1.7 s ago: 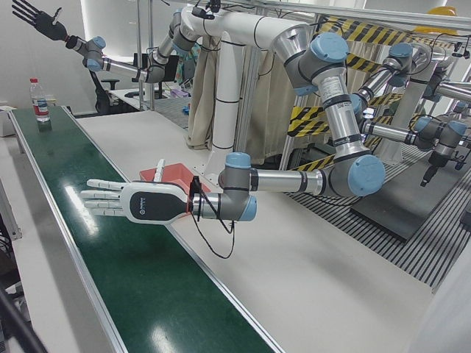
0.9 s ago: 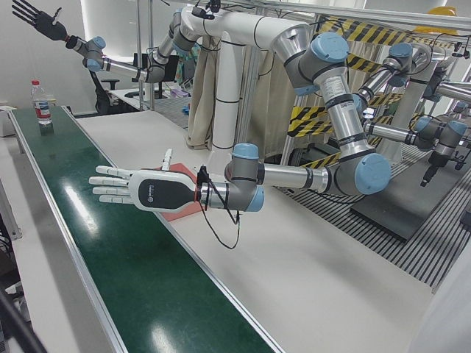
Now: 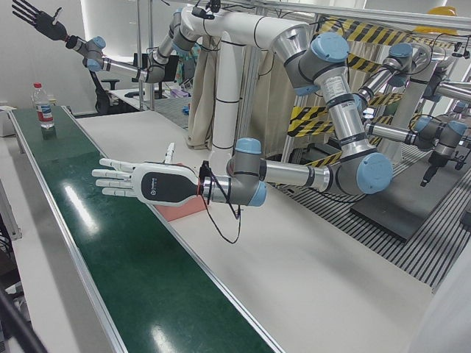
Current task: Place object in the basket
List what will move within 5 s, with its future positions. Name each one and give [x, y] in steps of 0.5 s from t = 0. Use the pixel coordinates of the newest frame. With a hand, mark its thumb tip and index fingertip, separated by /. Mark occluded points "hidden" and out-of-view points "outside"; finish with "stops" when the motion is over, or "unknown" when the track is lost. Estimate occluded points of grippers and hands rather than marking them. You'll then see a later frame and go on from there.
clear plastic water bottle with red cap: [43, 107] [45, 109] [46, 111] [47, 113] [49, 115] [50, 117] [52, 119] [54, 120] [55, 123] [57, 126] [60, 129]

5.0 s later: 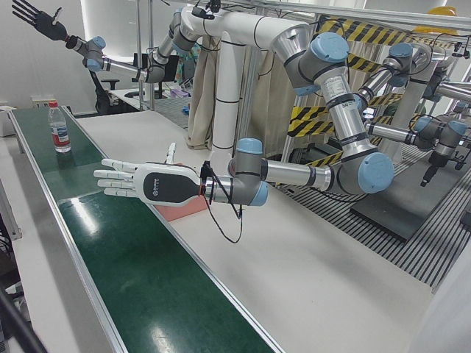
clear plastic water bottle with red cap: [60, 129] [61, 131] [63, 134] [65, 136] [67, 139] [68, 142] [71, 145] [73, 148] [75, 151] [77, 154] [80, 158]
right robot hand (white): [174, 144]/[102, 162] [174, 144]/[102, 162] [174, 144]/[102, 162] [174, 144]/[101, 162] [171, 148]/[100, 168] [169, 152]/[99, 175] [164, 153]/[95, 178] [157, 153]/[90, 179] [150, 154]/[85, 180] [144, 153]/[79, 180] [139, 153]/[73, 179]

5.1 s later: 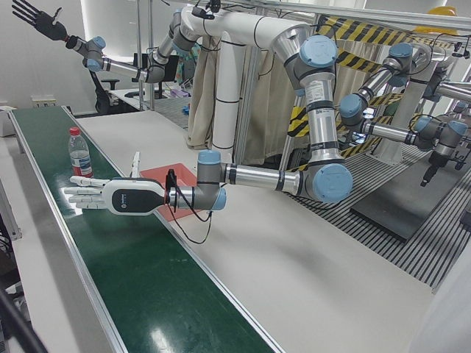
clear plastic water bottle with red cap: [80, 159] [83, 163] [86, 167] [89, 170] [91, 174] [93, 176] [94, 179] [97, 181] [99, 173] [122, 157] [155, 140]
right robot hand (white): [138, 153]/[71, 179] [135, 154]/[69, 181] [132, 153]/[66, 181] [129, 150]/[63, 176] [125, 149]/[62, 171] [120, 150]/[63, 168] [115, 151]/[65, 164] [108, 154]/[77, 163] [104, 148]/[83, 154] [124, 133]/[105, 138] [155, 117]/[140, 121]

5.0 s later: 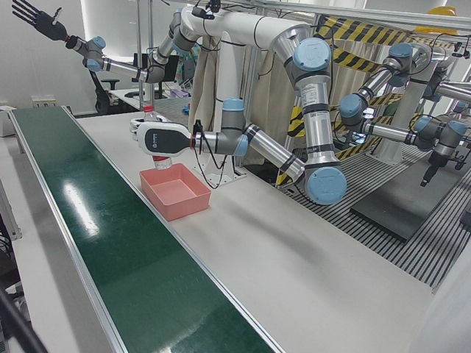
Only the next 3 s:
clear plastic water bottle with red cap: [157, 139] [165, 138] [171, 137] [170, 140] [178, 156] [188, 175] [197, 191]
right robot hand (white): [157, 116]/[141, 120] [168, 115]/[150, 119] [178, 114]/[155, 119] [182, 110]/[147, 117] [183, 107]/[146, 116] [183, 104]/[147, 116] [183, 102]/[147, 116]

